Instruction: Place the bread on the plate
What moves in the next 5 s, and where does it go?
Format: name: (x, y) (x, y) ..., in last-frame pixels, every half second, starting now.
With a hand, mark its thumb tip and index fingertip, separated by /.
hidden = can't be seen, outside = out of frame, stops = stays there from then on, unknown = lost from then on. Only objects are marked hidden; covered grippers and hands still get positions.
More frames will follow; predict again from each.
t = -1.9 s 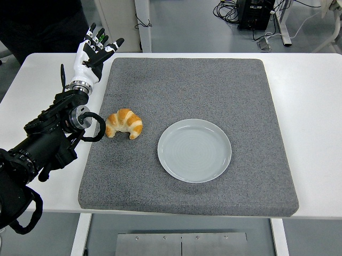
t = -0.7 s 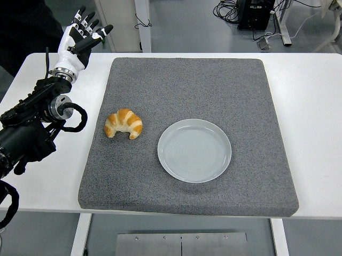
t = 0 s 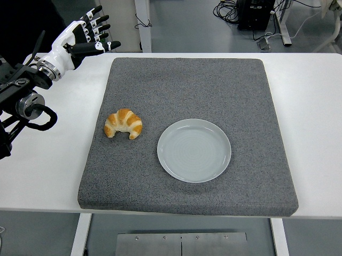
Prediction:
golden croissant: (123, 123) (123, 123) (123, 123) (123, 123) (123, 123) (123, 123) (126, 121) (129, 121) (125, 109) (111, 72) (109, 42)
white and black robot hand: (120, 44)/(102, 7) (121, 82)/(115, 36) (118, 104)/(121, 58) (118, 121)/(128, 75) (119, 131)/(132, 86) (123, 137)/(138, 93) (126, 133)/(141, 96) (134, 131)/(146, 111) (131, 118)/(142, 100) (118, 82)/(129, 63) (116, 53)/(128, 32)

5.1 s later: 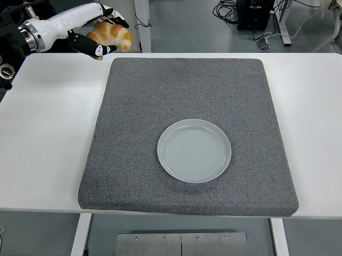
golden croissant: (109, 37) (126, 27) (167, 31) (206, 47) (214, 72) (210, 101) (205, 121) (196, 131) (193, 136) (194, 144) (194, 145)
white and black robot hand: (116, 48)/(129, 27) (134, 38)/(147, 16) (174, 43)/(190, 20) (211, 59)/(231, 38) (218, 84)/(238, 66) (214, 112)/(233, 97) (208, 130)/(226, 116) (199, 139)/(217, 126) (197, 145)/(215, 132) (198, 152)/(215, 140) (197, 154)/(215, 141)

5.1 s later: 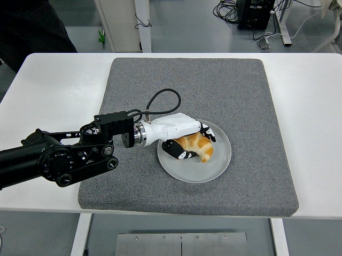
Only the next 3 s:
white and black robot hand: (197, 154)/(215, 141) (197, 154)/(217, 138) (192, 160)/(223, 121) (194, 141)/(214, 95) (194, 99)/(193, 50) (166, 59)/(150, 24) (153, 42)/(128, 18)

